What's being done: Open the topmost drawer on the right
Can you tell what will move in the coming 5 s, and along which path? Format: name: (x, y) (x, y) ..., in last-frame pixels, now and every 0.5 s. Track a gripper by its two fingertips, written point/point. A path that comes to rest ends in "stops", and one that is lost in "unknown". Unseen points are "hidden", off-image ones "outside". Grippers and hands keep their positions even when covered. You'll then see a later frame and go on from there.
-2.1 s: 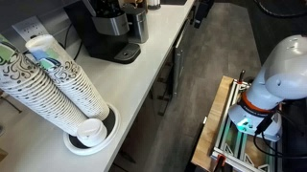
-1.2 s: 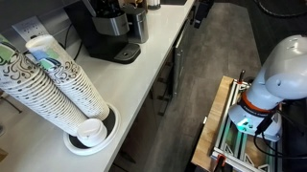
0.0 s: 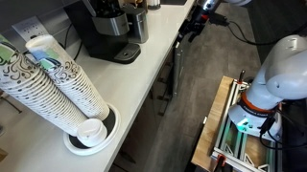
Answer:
gripper: (189, 41)/(179, 42) (182, 58)/(173, 55) (182, 60)/(174, 57) (185, 61)/(177, 56) (182, 68)/(175, 61) (180, 74)/(173, 67) (179, 74)/(172, 67) (174, 80)/(167, 72) (172, 80)/(167, 72) (169, 78)/(166, 72) (167, 76)/(166, 73)

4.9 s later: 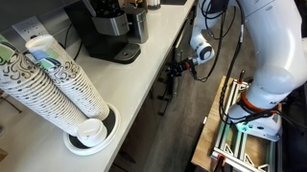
dark-fronted white drawer with black handle: (159, 73) (159, 73) (160, 73) (162, 73) (163, 74) (166, 75) (168, 75) (170, 76) stops
gripper: (168, 76)/(166, 72) (167, 75)/(166, 74) (168, 75)/(167, 74) (175, 72)/(174, 70) (177, 72)/(176, 71) (182, 73)/(181, 72) (188, 74)/(187, 73) (196, 75)/(191, 72) (203, 67)/(194, 64) (202, 60)/(194, 58) (199, 53)/(193, 51)

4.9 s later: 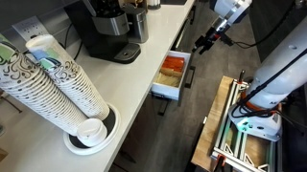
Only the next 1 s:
gripper: (199, 54)/(193, 52) (201, 53)/(195, 52) (204, 46)/(198, 47)

